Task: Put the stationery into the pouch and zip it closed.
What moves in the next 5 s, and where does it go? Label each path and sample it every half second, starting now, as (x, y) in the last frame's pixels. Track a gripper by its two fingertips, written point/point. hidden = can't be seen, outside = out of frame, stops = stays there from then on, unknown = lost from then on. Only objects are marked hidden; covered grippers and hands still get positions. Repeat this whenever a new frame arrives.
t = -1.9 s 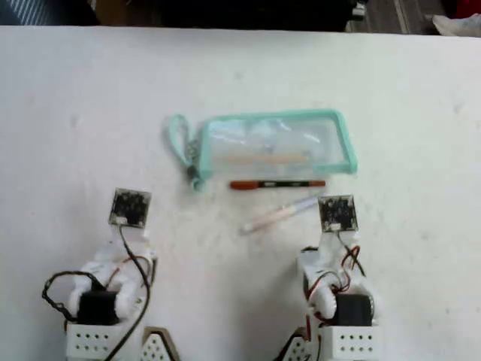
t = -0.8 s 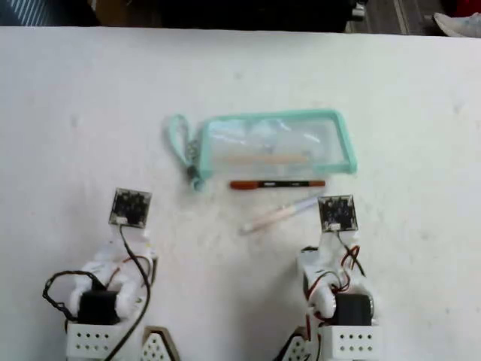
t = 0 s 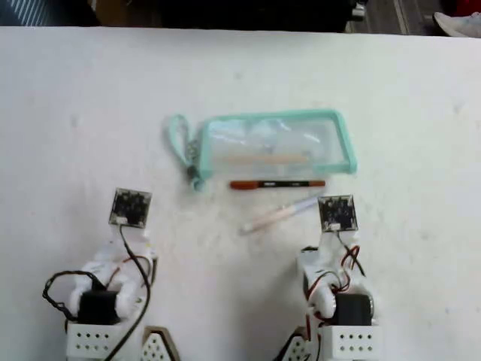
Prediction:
left gripper: (138, 241)/(146, 243) (138, 241)/(146, 243) (138, 241)/(146, 243) (138, 241)/(146, 243) (138, 241)/(146, 243) (138, 241)/(146, 243) (137, 237)/(145, 238) (130, 200)/(136, 201) (124, 176)/(129, 177) (120, 178)/(125, 179) (121, 180)/(127, 180)
right gripper: (315, 247)/(323, 247) (315, 247)/(323, 247) (315, 247)/(323, 247) (315, 247)/(323, 247) (315, 247)/(323, 247) (315, 247)/(323, 247) (314, 243)/(323, 242) (314, 242)/(322, 241) (314, 233)/(322, 232) (317, 196)/(325, 196) (329, 183)/(340, 183)

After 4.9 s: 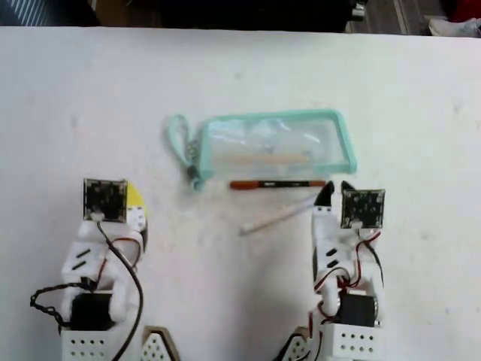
clear pouch with mint trim: (274, 144) (274, 144) (274, 144) (274, 144) (274, 144) (274, 144) (274, 144) (274, 144) (274, 144) (274, 144) (280, 134)
left gripper: (122, 180)/(127, 180) (120, 180)/(126, 180) (119, 180)/(125, 180) (122, 188)/(130, 188) (119, 188)/(128, 188) (109, 185)/(119, 183) (91, 182)/(99, 179) (67, 177)/(74, 173) (65, 176)/(73, 172) (71, 175)/(77, 171) (73, 175)/(79, 170)
right gripper: (331, 180)/(343, 180) (317, 194)/(328, 193) (308, 203)/(318, 201) (302, 207)/(312, 203) (280, 225)/(289, 219) (266, 228)/(275, 222) (216, 214)/(224, 207) (161, 177)/(173, 165) (159, 168)/(180, 152) (176, 167)/(196, 151) (190, 168)/(210, 152)

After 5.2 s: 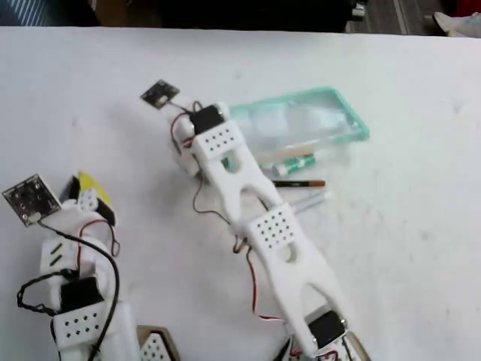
clear pouch with mint trim: (284, 126) (283, 126) (283, 126) (284, 125) (288, 119) (294, 118) (299, 123) (291, 140) (280, 158) (271, 164) (260, 171)
left gripper: (74, 175)/(80, 171) (79, 178)/(85, 173) (79, 178)/(85, 174) (79, 178)/(85, 174) (79, 178)/(85, 174) (95, 180)/(109, 176) (122, 182)/(150, 180) (125, 173)/(156, 170) (120, 164)/(155, 162) (114, 167)/(154, 170) (107, 173)/(155, 178)
right gripper: (195, 168)/(215, 153) (195, 173)/(215, 159) (201, 171)/(211, 162) (201, 164)/(210, 157) (206, 125)/(214, 119) (221, 83)/(231, 77) (241, 53)/(253, 47) (249, 32)/(264, 25) (254, 18)/(271, 10) (257, 27)/(278, 18) (259, 37)/(283, 25)

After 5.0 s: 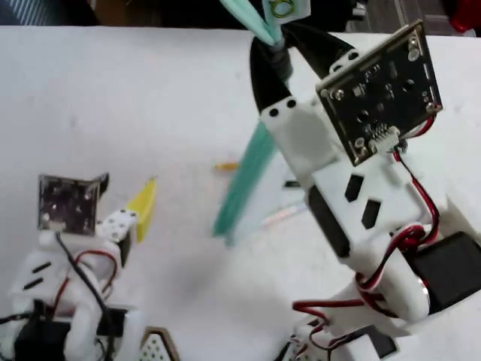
clear pouch with mint trim: (260, 171) (259, 185) (238, 210) (220, 244) (213, 257) (213, 253) (214, 247) (207, 232) (196, 210) (189, 201) (186, 215)
left gripper: (107, 173)/(155, 178) (102, 176)/(152, 183) (121, 179)/(175, 198) (153, 193)/(200, 227) (139, 193)/(193, 230) (145, 196)/(199, 233) (186, 206)/(226, 249) (195, 197)/(224, 229) (181, 175)/(203, 183) (173, 168)/(204, 174) (169, 182)/(209, 193)
right gripper: (259, 37)/(283, 25) (228, 62)/(253, 48) (197, 114)/(221, 96) (190, 157)/(208, 138) (183, 172)/(198, 152) (182, 171)/(197, 151) (184, 172)/(200, 152) (185, 155)/(200, 138) (185, 125)/(198, 114) (184, 114)/(196, 107) (182, 128)/(194, 120)

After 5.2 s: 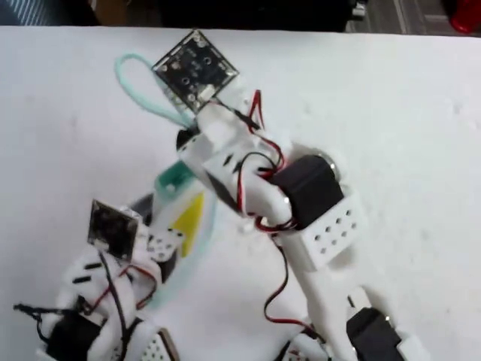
clear pouch with mint trim: (183, 222) (181, 217) (183, 207) (185, 200) (186, 197) (186, 196) (186, 196) (187, 192) (188, 184) (188, 176) (186, 181)
left gripper: (165, 189)/(203, 193) (168, 185)/(193, 185) (174, 181)/(189, 179) (176, 183)/(189, 181) (177, 183)/(189, 181) (177, 183)/(189, 182) (176, 184)/(189, 183) (176, 181)/(189, 180) (177, 172)/(190, 171) (178, 163)/(192, 162) (178, 168)/(195, 168)
right gripper: (182, 133)/(193, 125) (182, 121)/(194, 113) (194, 103)/(205, 95) (209, 89)/(221, 83) (221, 80)/(233, 74) (223, 75)/(234, 70) (225, 73)/(242, 66) (231, 70)/(256, 62) (233, 70)/(265, 60) (235, 70)/(273, 59) (226, 79)/(267, 65)

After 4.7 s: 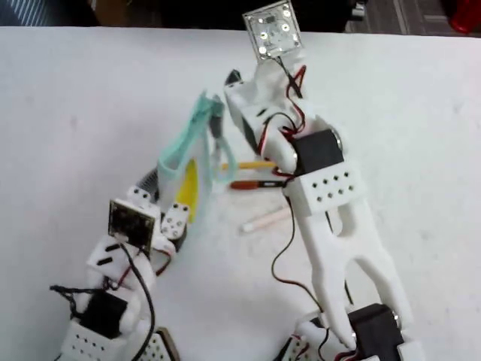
clear pouch with mint trim: (189, 173) (185, 187) (179, 192) (164, 181) (153, 174) (154, 174) (157, 175) (158, 176) (159, 176) (159, 176) (167, 185)
pastel pink and lilac pen: (283, 214) (283, 214) (283, 214) (283, 214) (283, 214) (283, 214) (283, 214) (281, 208) (280, 204) stops
left gripper: (178, 159)/(192, 158) (177, 173)/(196, 175) (172, 182)/(190, 183) (151, 174)/(164, 171) (138, 167)/(151, 163) (140, 168)/(153, 164) (143, 168)/(156, 165) (144, 169)/(157, 166) (145, 169)/(158, 166) (146, 169)/(159, 166) (158, 171)/(176, 173)
right gripper: (235, 70)/(277, 58) (220, 84)/(261, 70) (221, 83)/(263, 68) (262, 121)/(292, 105) (281, 191)/(293, 168) (283, 220)/(287, 195) (283, 223)/(285, 202) (281, 215)/(282, 201) (280, 209)/(280, 199) stops

